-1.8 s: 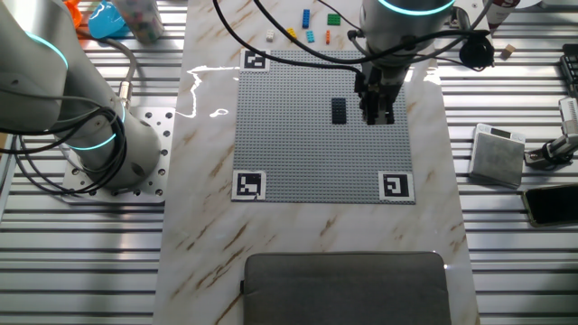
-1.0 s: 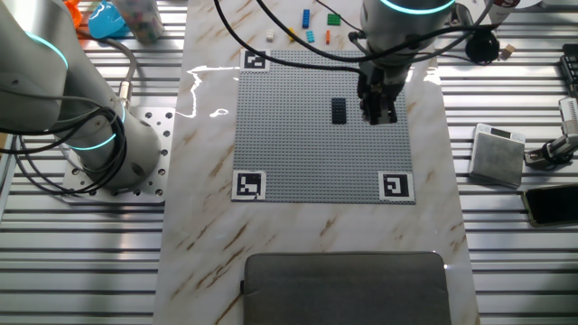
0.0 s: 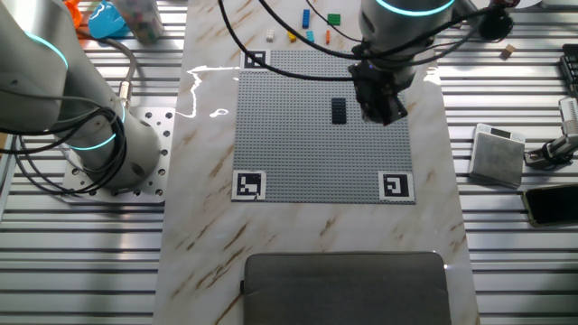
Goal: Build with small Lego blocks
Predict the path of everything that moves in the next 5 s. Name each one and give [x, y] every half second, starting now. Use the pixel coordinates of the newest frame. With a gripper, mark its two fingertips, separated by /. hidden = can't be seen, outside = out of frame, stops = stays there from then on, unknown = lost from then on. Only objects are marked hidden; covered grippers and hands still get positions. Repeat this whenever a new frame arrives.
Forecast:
gripper: [368, 117]/[368, 117] [368, 117]/[368, 117] [368, 117]/[368, 117] [368, 117]/[368, 117] [367, 116]/[367, 116] [362, 99]/[362, 99] [353, 69]/[353, 69] [351, 57]/[351, 57] [350, 57]/[350, 57] [351, 57]/[351, 57] [348, 48]/[348, 48]

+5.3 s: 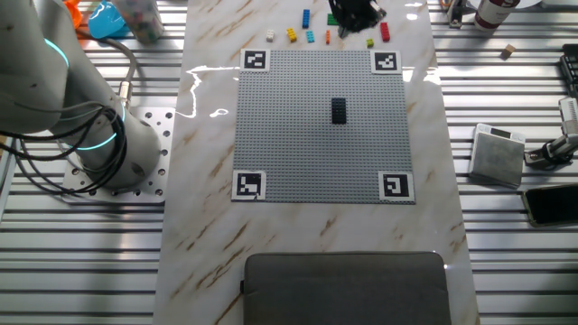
gripper: [345, 38]/[345, 38] [335, 20]/[335, 20] [335, 14]/[335, 14] [336, 14]/[336, 14] [335, 14]/[335, 14] [333, 0]/[333, 0] outside outside outside outside outside

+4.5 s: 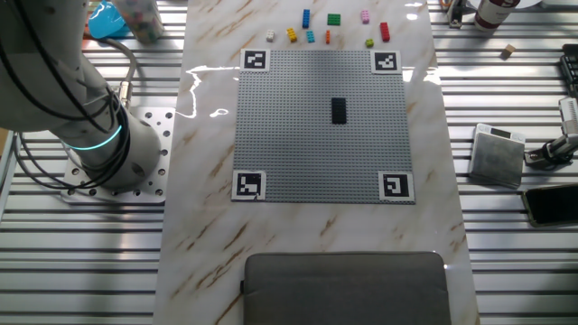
gripper: outside outside outside outside outside outside outside outside outside [306, 7]/[306, 7] [305, 9]/[307, 10]

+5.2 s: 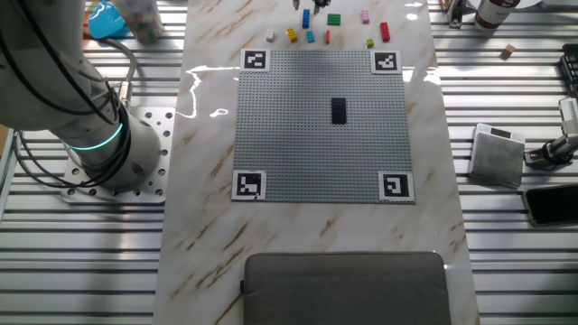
gripper: [300, 9]/[312, 12] [297, 13]/[312, 16] [297, 14]/[312, 17] [297, 14]/[312, 18] [301, 15]/[308, 17] [299, 17]/[314, 20] [295, 16]/[317, 20] [298, 17]/[314, 20] [299, 18]/[314, 20] stops

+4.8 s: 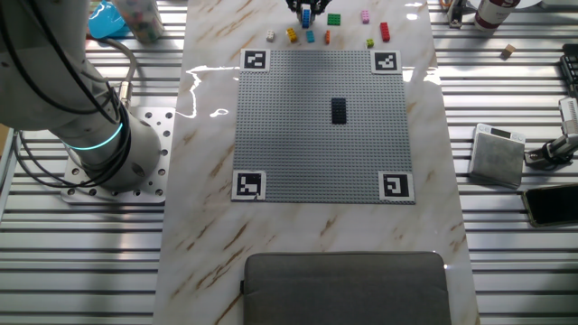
blue Lego brick: [306, 18] [306, 18] [306, 17] [305, 16] [312, 30] [316, 40] [317, 49] [319, 54] [327, 67] [335, 82] [336, 85]
gripper: [302, 20]/[310, 21] [304, 20]/[309, 21] [304, 19]/[309, 20] [303, 18]/[308, 20] [309, 28]/[314, 30] [316, 48]/[321, 50] [317, 54]/[323, 55] [317, 53]/[322, 55] [328, 65]/[333, 68] [338, 90]/[343, 92] [336, 88]/[341, 91]

